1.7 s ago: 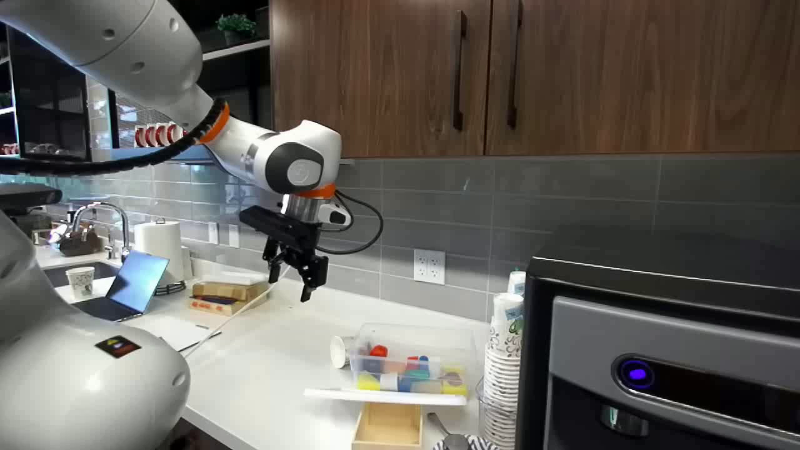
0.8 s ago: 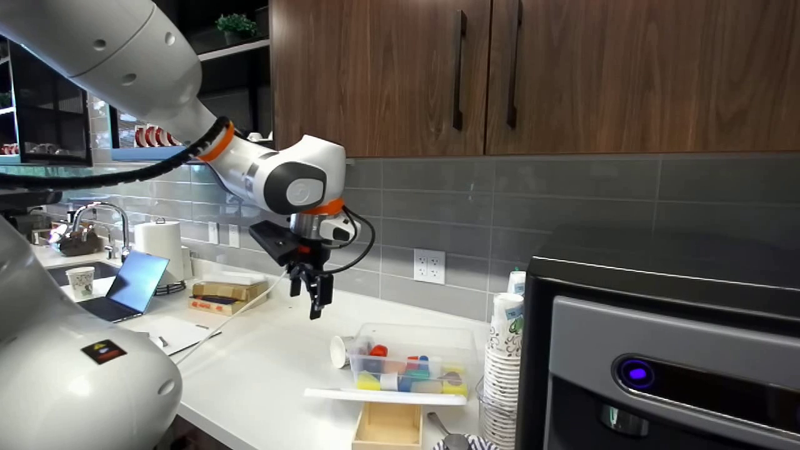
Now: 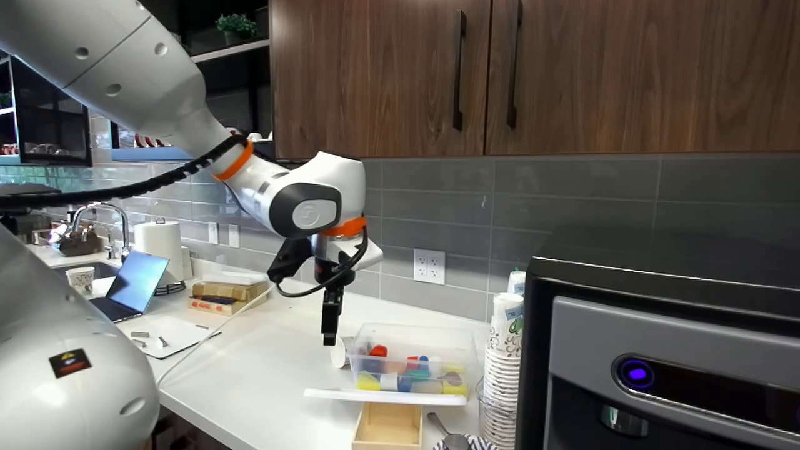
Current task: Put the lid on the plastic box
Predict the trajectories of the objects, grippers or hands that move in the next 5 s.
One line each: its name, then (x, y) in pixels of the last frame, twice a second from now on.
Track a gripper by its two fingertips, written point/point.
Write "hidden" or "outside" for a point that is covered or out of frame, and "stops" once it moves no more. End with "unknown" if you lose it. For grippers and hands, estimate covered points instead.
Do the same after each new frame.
translucent white plastic lid: (385, 395) (385, 395) (385, 395) (385, 395) (385, 395) (386, 395) (388, 393) (391, 387) (384, 382) (360, 365) (352, 334)
gripper: (330, 344)/(334, 317) (354, 359)/(370, 330) (379, 382)/(397, 350) (381, 422)/(404, 390) (385, 432)/(407, 398) (389, 426)/(410, 391) (401, 412)/(410, 396) (406, 396)/(407, 393) (393, 383)/(394, 381) (365, 364)/(366, 362) (344, 312)/(345, 310)

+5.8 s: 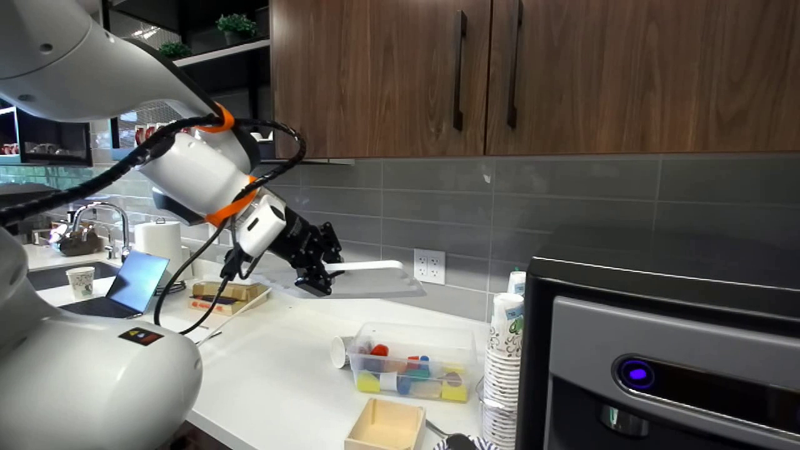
translucent white plastic lid: (345, 279) (357, 289) (370, 301) (381, 294) (386, 291) (392, 288) (398, 301) (408, 314) (414, 321) (415, 330) (416, 339)
gripper: (349, 276)/(349, 274) (371, 287)/(371, 285) (385, 301)/(385, 299) (399, 288)/(400, 286) (408, 278)/(408, 276) (410, 287)/(410, 285) (415, 301)/(415, 299) (424, 315)/(424, 314) (430, 321)/(430, 320) (429, 327)/(429, 325) (432, 336)/(432, 334)

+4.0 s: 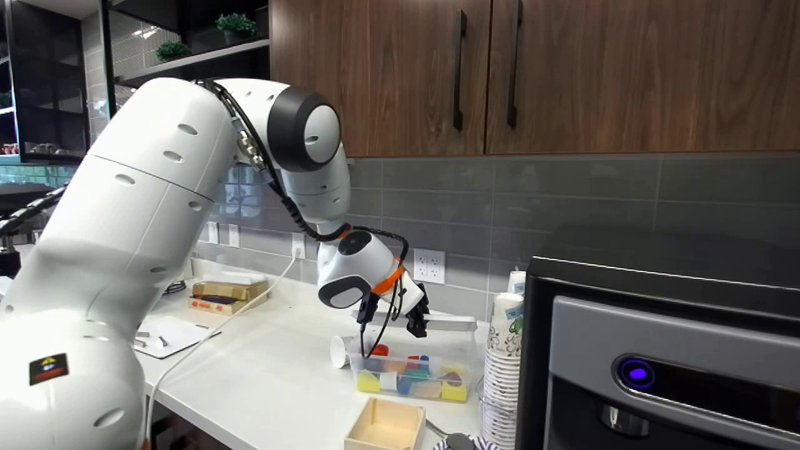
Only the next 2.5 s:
translucent white plastic lid: (414, 321) (415, 330) (416, 339) (416, 348) stops
gripper: (430, 321)/(430, 320) (429, 327)/(429, 325) (432, 336)/(432, 334) (423, 357)/(426, 337) (406, 366)/(414, 330) (400, 360)/(410, 324)

